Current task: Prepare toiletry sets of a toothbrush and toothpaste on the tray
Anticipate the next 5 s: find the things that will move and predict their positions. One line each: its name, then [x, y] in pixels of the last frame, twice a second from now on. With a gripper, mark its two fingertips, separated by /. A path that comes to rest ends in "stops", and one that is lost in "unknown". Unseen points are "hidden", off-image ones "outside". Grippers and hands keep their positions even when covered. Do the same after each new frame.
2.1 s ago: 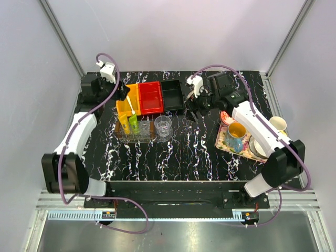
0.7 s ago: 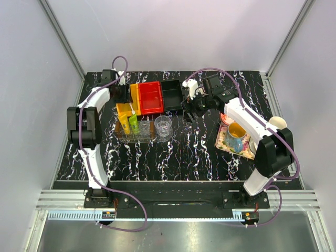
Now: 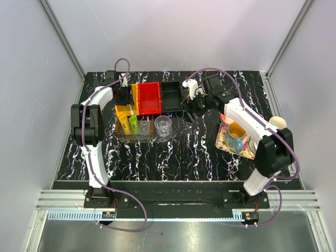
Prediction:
white toothbrush: [130, 106] [130, 106] [130, 106] [130, 105] [129, 103] [127, 92] [127, 76] [139, 83] [150, 102] [152, 112] [153, 116]
robot's left gripper: [126, 105]/[133, 104] [126, 105]/[132, 104] [127, 107]/[133, 107] [129, 106]/[131, 105] [130, 104]/[131, 104] [128, 100]/[130, 99] [123, 68]/[125, 68] [141, 84]/[142, 85] [152, 106]/[153, 107] [155, 114]/[156, 115] [158, 117]/[158, 118]
robot's right gripper: [184, 120]/[192, 111] [184, 120]/[192, 111] [184, 121]/[192, 112] [184, 122]/[192, 113] [184, 123]/[193, 114] [184, 122]/[192, 113] [183, 112]/[191, 102] [182, 97]/[193, 83] [187, 101]/[196, 85] [182, 108]/[187, 90] [175, 115]/[178, 98]

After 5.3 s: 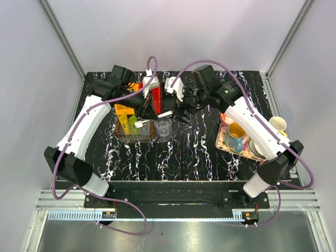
white toothbrush: [153, 119] [154, 119] [154, 117] [152, 102] [151, 79] [145, 61] [133, 63] [131, 63] [128, 64] [127, 66] [135, 73]
robot's left gripper: [159, 118]/[159, 119] [160, 118]/[160, 119] [160, 118]/[160, 119] [149, 91]/[152, 96] [128, 73]/[133, 76] [134, 70]/[138, 72] [141, 67]/[143, 69] [143, 71]/[145, 74] [143, 71]/[144, 73] [144, 71]/[144, 72] [147, 78]/[148, 79]
robot's right gripper: [174, 119]/[177, 103] [171, 117]/[173, 108] [173, 120]/[173, 118] [172, 117]/[173, 115] [167, 91]/[168, 90] [159, 76]/[160, 75] [148, 80]/[149, 79] [145, 82]/[146, 81] [144, 83]/[145, 82] [143, 83]/[144, 82] [148, 96]/[154, 88]

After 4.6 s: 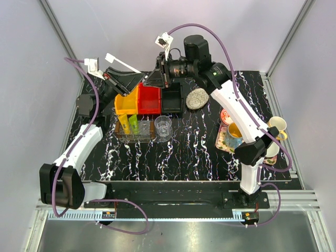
white toothbrush: [127, 66] [136, 74] [143, 89] [147, 93] [150, 97] [151, 98] [151, 96] [149, 103] [144, 107] [141, 103] [143, 106]
robot's left gripper: [144, 72]/[145, 73] [147, 80]/[148, 81] [150, 96]/[151, 97] [154, 104]/[155, 106] [156, 105]/[157, 107] [156, 106]/[157, 107] [151, 102]/[156, 108] [124, 93]/[130, 97] [111, 96]/[118, 98] stops
robot's right gripper: [143, 84]/[144, 82] [149, 96]/[156, 87] [152, 91]/[158, 81] [146, 91]/[151, 83] [146, 90]/[149, 85] [146, 91]/[146, 90] [147, 89]/[147, 89] [143, 92]/[143, 92] [140, 101]/[140, 101] [141, 99]/[141, 99] [142, 99]/[142, 99]

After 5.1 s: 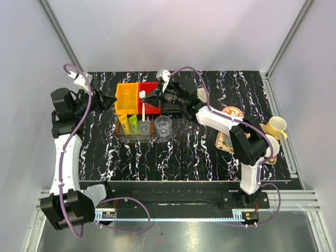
white toothbrush: [143, 106] [143, 109] [144, 110] [144, 113] [143, 115] [143, 115] [143, 116] [143, 118] stops
robot's right gripper: [142, 99]/[142, 99] [142, 102]/[142, 102] [142, 104]/[142, 104] [142, 107]/[142, 107] [141, 109]/[141, 109] [141, 109]/[141, 109] [141, 111]/[141, 111] stops

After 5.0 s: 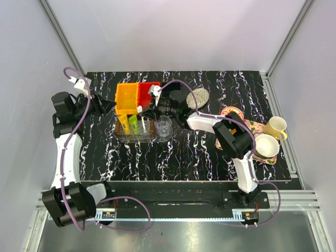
robot's right gripper: [140, 114]/[140, 114] [140, 114]/[140, 114] [140, 114]/[140, 114] [140, 114]/[140, 113] [141, 115]/[141, 114] [141, 116]/[142, 114] [140, 117]/[142, 113] [141, 119]/[144, 113] [142, 121]/[145, 113] [143, 123]/[147, 114] [144, 123]/[148, 113]

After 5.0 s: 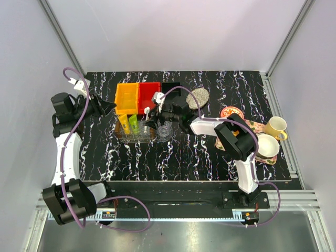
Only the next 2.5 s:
robot's left gripper: [110, 103]/[115, 104] [109, 103]/[115, 104] [103, 99]/[112, 101] [90, 95]/[107, 94] [83, 93]/[102, 92] [86, 97]/[105, 98]
robot's right gripper: [144, 123]/[148, 114] [145, 123]/[150, 113] [162, 118]/[169, 107] [219, 87]/[238, 81] [238, 81]/[262, 80] [238, 74]/[262, 75]

